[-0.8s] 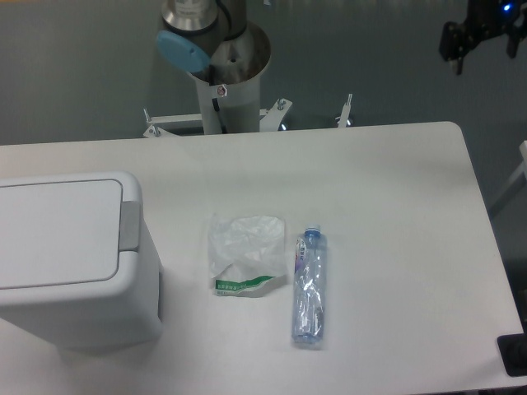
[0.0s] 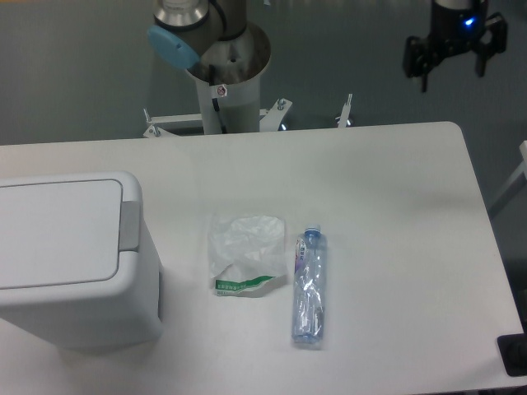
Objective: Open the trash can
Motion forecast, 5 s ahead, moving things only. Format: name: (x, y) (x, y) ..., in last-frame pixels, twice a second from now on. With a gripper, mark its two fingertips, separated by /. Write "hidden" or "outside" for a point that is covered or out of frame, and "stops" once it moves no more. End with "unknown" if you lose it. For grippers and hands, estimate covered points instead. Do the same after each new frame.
gripper: (485, 69)/(431, 84) (414, 108)/(361, 119) (352, 134)/(297, 143) (294, 158)/(235, 159) (258, 191)/(198, 190) (231, 216)/(169, 215) (213, 222)/(152, 219) (209, 224)/(148, 221) (206, 224)/(144, 222) stops

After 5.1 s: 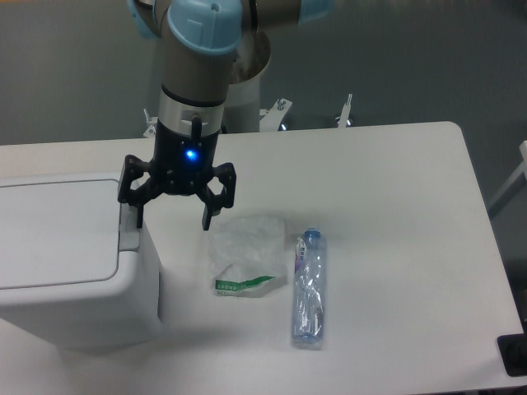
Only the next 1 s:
gripper: (203, 226)/(142, 223) (204, 227)/(143, 225) (214, 210)/(150, 208)

